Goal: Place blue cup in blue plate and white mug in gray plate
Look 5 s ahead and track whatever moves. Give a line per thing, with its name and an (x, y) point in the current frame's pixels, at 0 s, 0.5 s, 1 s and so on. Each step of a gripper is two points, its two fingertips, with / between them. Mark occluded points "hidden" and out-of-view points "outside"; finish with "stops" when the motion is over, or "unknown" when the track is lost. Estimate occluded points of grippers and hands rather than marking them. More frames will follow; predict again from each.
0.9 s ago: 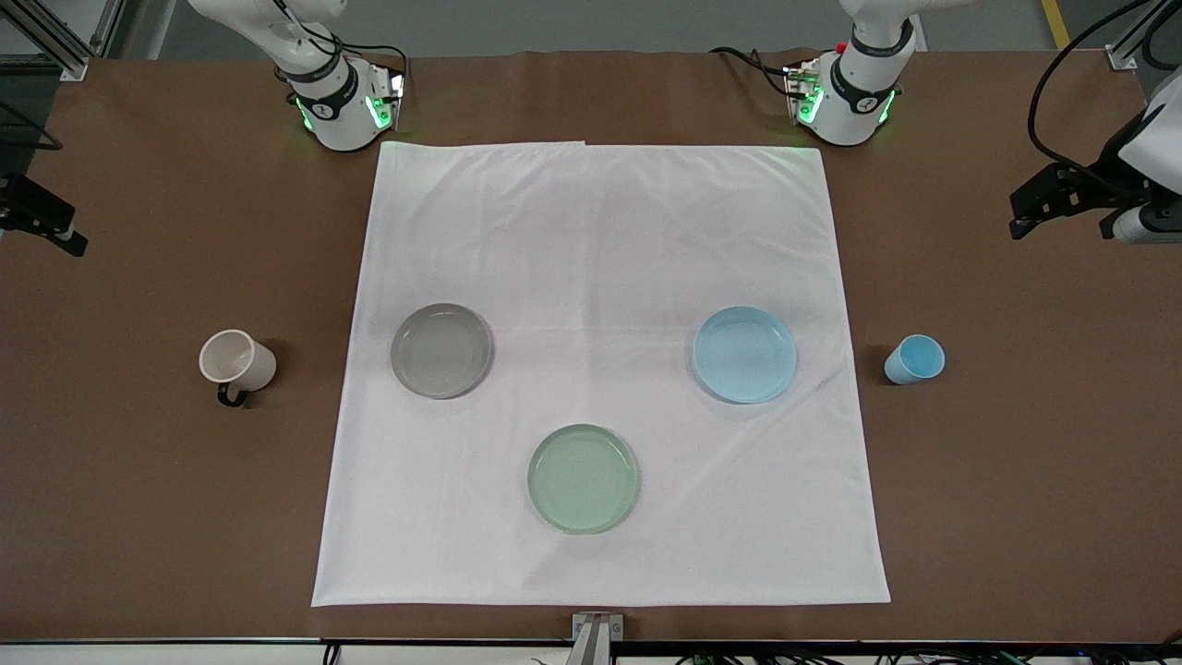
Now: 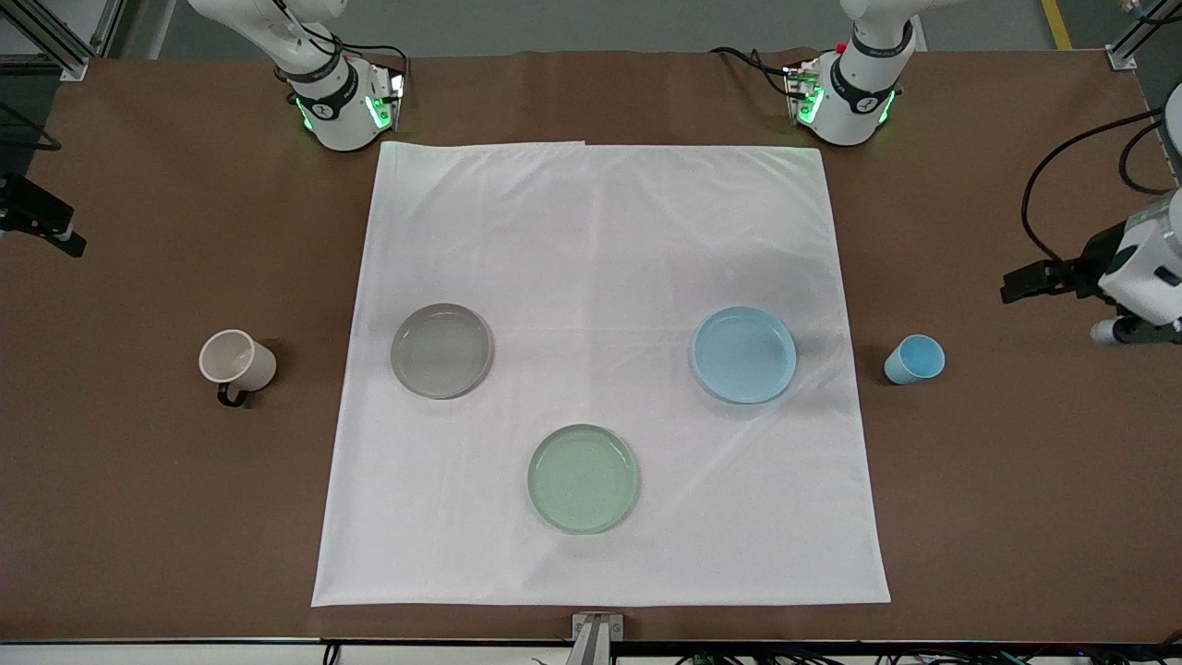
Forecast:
blue cup: (914, 360) (914, 360) (914, 360) (910, 361) (852, 351) (767, 334) (748, 337) stops
white mug with black handle: (236, 364) (236, 364) (236, 364) (236, 364) (236, 364) (236, 364) (236, 363) (234, 362) (247, 356) (319, 333) (402, 335)
robot's left gripper: (1005, 299)/(1072, 294) (954, 343)/(1006, 338) (926, 352)/(954, 350) (933, 360)/(935, 360) (868, 348)/(870, 348) (775, 326)/(777, 325) (759, 336)/(771, 331) (798, 367)/(850, 351) (953, 359)/(1020, 343) (1053, 281)/(1140, 271) (1022, 253)/(1104, 244)
robot's right gripper: outside/(80, 250) (19, 281)/(98, 278) (102, 378)/(162, 379) (162, 401)/(215, 399) (188, 402)/(238, 399) (201, 400)/(239, 398) (209, 399)/(237, 397) (220, 397)/(231, 396) (221, 391)/(232, 390) (292, 370)/(303, 370) (395, 376)/(406, 376)

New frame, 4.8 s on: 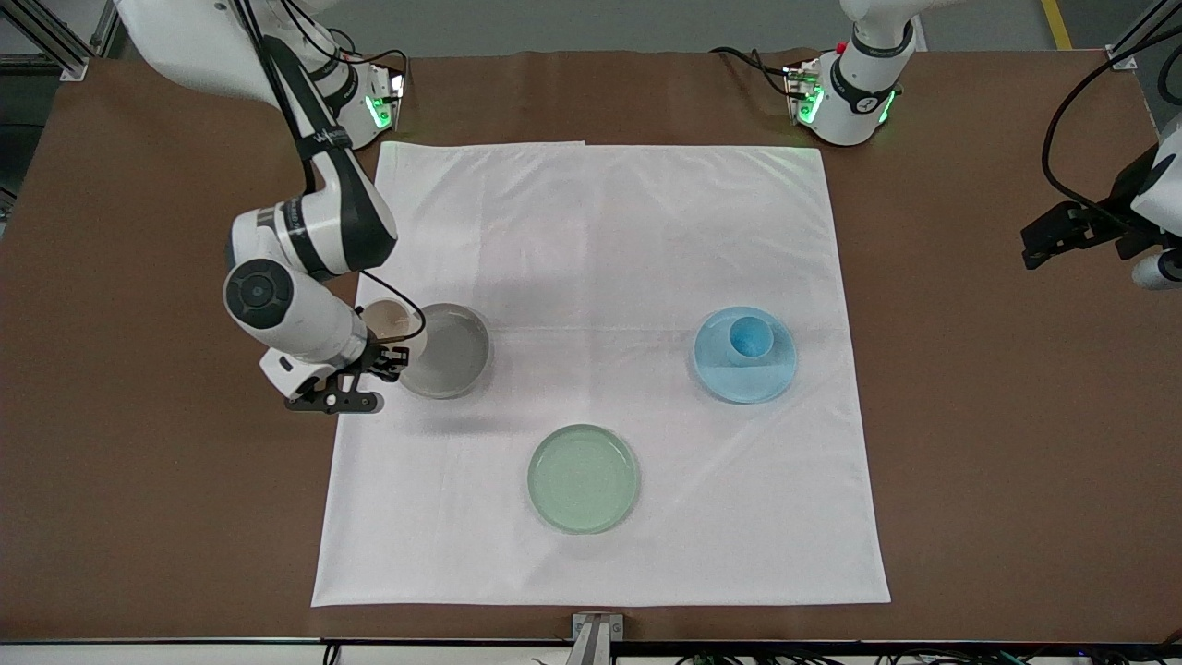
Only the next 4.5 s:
white mug with black handle: (391, 332) (424, 341) stops
robot's left gripper: (1032, 261)/(1117, 252) (1008, 232)/(1088, 223) (1001, 225)/(1080, 218) (987, 217)/(1064, 212) (977, 212)/(1054, 206) stops
robot's right gripper: (378, 371)/(389, 371) (411, 381)/(421, 381) (420, 378)/(430, 378) (421, 379)/(431, 379) (424, 379)/(435, 379) (380, 341)/(426, 343) (222, 260)/(284, 266) (138, 254)/(199, 255) (52, 263)/(125, 262) (5, 261)/(89, 260)

